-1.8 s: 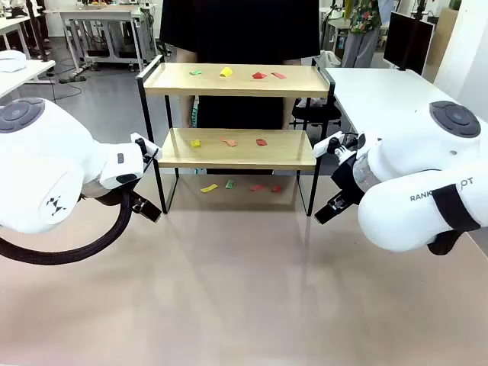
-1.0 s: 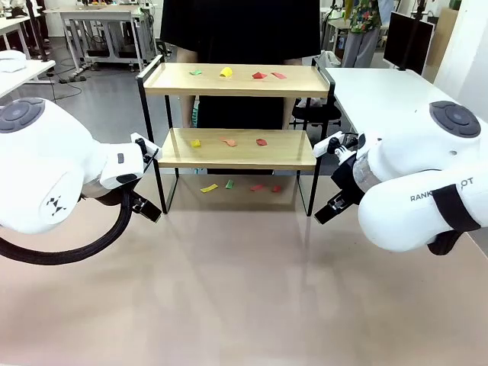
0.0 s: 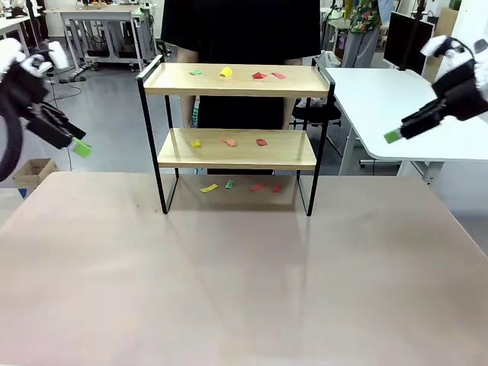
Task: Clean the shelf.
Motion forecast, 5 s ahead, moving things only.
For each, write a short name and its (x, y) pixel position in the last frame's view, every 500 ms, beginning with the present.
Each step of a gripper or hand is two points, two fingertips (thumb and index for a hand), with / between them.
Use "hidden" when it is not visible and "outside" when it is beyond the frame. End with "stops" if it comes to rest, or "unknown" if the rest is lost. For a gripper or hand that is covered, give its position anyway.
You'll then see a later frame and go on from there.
turquoise microfiber duster: (195, 133) (195, 133) (195, 133) (195, 133) (195, 133) (195, 133) (195, 133) (194, 133) (186, 131) (154, 103) (134, 78)
hand on the left: (192, 142)/(188, 151) (192, 142)/(188, 151) (192, 142)/(188, 151) (192, 142)/(188, 151) (192, 142)/(188, 151) (192, 142)/(188, 151) (192, 141)/(187, 150) (192, 139)/(187, 149) (186, 135)/(180, 143) (161, 98)/(149, 102) (142, 68)/(128, 70)
robot's left gripper: (87, 155)/(83, 138) (71, 162)/(76, 144) (70, 156)/(75, 137) (56, 146)/(69, 129) (59, 147)/(70, 127) (68, 155)/(78, 136) (58, 141)/(68, 121) stops
robot's right gripper: (402, 126)/(386, 139) (408, 140)/(401, 154) (413, 133)/(406, 148) (438, 126)/(436, 140) (428, 131)/(427, 143) stops

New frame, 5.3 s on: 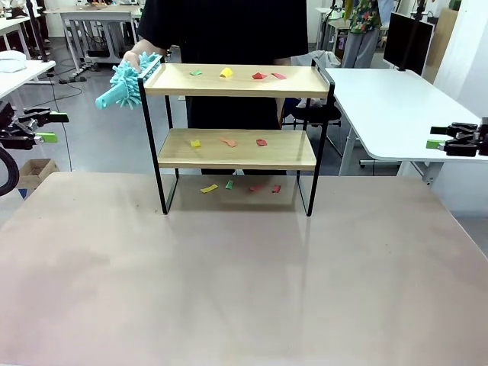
robot's left gripper: (57, 139)/(68, 119) (57, 139)/(68, 119) (54, 136)/(65, 117) (7, 81)/(18, 65) outside (50, 52)/(27, 42) (50, 52)/(28, 43) (82, 54)/(45, 44) (109, 84)/(72, 75) (125, 104)/(89, 96) (109, 106)/(101, 104)

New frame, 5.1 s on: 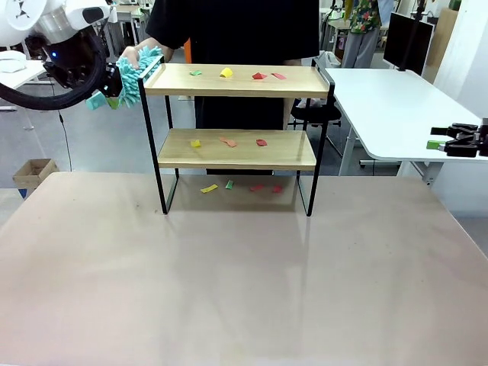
turquoise microfiber duster: (128, 77) (128, 78) (126, 81) (127, 86) (122, 92) (72, 120) (50, 165) (87, 204) (102, 225) stops
hand on the left: (137, 66)/(122, 66) (138, 66)/(122, 66) (149, 85)/(134, 86) (191, 134)/(183, 143) (195, 140)/(191, 149) stops
hand on the right: (282, 140)/(285, 149) (283, 140)/(286, 149) (284, 140)/(287, 149) (284, 140)/(287, 149) (284, 140)/(287, 149) (284, 140)/(287, 149) (284, 140)/(287, 149) (284, 140)/(287, 149) (284, 140)/(287, 149) (278, 120)/(281, 128) (261, 69)/(262, 76)
robot's left gripper: (109, 105)/(99, 103) (103, 106)/(97, 105) (100, 108)/(94, 107) (101, 109)/(96, 108) (93, 111)/(87, 109) outside outside outside outside stops

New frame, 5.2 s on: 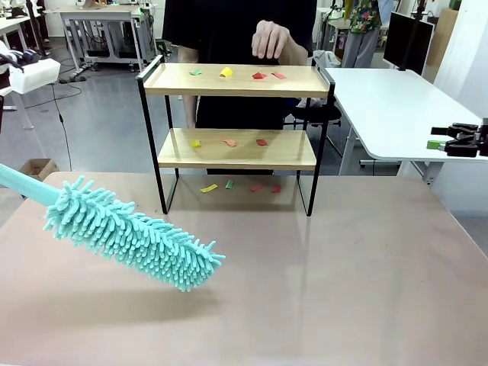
turquoise microfiber duster: (101, 224) (101, 224) (101, 224) (131, 178) (229, 43) hidden (305, 8) (303, 11) (304, 37) (309, 45) (309, 66)
hand on the left: (194, 140)/(191, 149) (183, 140)/(178, 149) (181, 140)/(177, 149) (186, 140)/(181, 149) (190, 139)/(185, 148) (192, 139)/(188, 148) (195, 139)/(190, 148) stops
hand on the right: (254, 48)/(254, 55) (254, 58)/(252, 66) (254, 58)/(252, 66) (255, 58)/(252, 66) (255, 59)/(252, 66) (252, 53)/(257, 60) (280, 121)/(284, 129) (285, 140)/(288, 149) stops
robot's left gripper: outside outside outside outside (47, 21)/(50, 21) outside (271, 11)/(262, 10) (278, 16)/(269, 14) (307, 50)/(298, 48) (324, 58)/(315, 57) (326, 85)/(318, 85)

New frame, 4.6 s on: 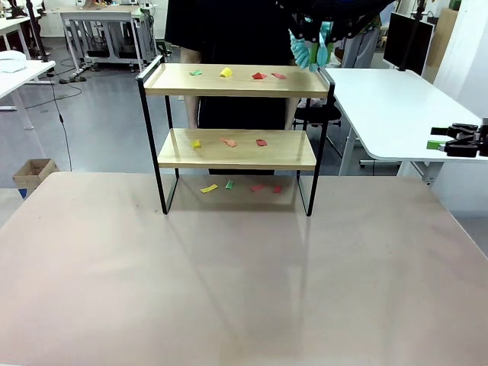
turquoise microfiber duster: (310, 46) (309, 71) (310, 77) (267, 67) (204, 64) (146, 55) (142, 48) (167, 38) (171, 77) (140, 188) (93, 237)
green paper scrap: (196, 72) (196, 72) (196, 72) (196, 72) (192, 74) hidden (114, 189) (114, 189) (114, 189) hidden (114, 189)
yellow paper scrap: (226, 72) (226, 72) (226, 72) (226, 72) (180, 85) (122, 148) (108, 183) stops
red paper scrap: (259, 75) (259, 75) (259, 75) (241, 76) (189, 82) (128, 124) (99, 213) stops
pinkish-red paper strip: (279, 75) (279, 75) (279, 75) hidden hidden (133, 135) (107, 232) (107, 232) (107, 232) hidden hidden
robot's left gripper: (325, 60)/(316, 59) (324, 90)/(316, 91) (322, 96)/(314, 96) (283, 84)/(276, 85) (207, 82)/(199, 83) (134, 61)/(125, 60) (135, 60)/(126, 59) (150, 37)/(141, 37) (96, 54)/(91, 56) (34, 165)/(30, 164) outside

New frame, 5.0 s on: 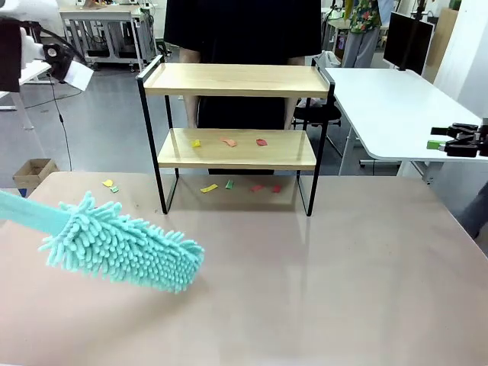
turquoise microfiber duster: (93, 237) (94, 240) (95, 240) (95, 240) (95, 240) (95, 240) (95, 240) (95, 240) (127, 224) (198, 170) (261, 142)
hand on the left: (196, 139)/(191, 148) (197, 139)/(192, 148) (204, 135)/(200, 144) (226, 121)/(221, 128) (226, 125)/(220, 134) (226, 125)/(220, 135) (225, 125)/(220, 135) (225, 125)/(220, 135) (225, 122)/(220, 130) (217, 130)/(210, 139) outside
hand on the right: (283, 140)/(286, 149) (284, 140)/(287, 149) (284, 140)/(287, 149) (286, 140)/(289, 149) (291, 140)/(294, 149) (295, 140)/(299, 149) (297, 140)/(300, 149) (295, 140)/(298, 149) (290, 140)/(293, 149) (286, 140)/(289, 149) outside
robot's left gripper: outside outside outside outside outside outside outside outside (6, 200)/(4, 197) (142, 169)/(133, 169) (247, 146)/(237, 147)

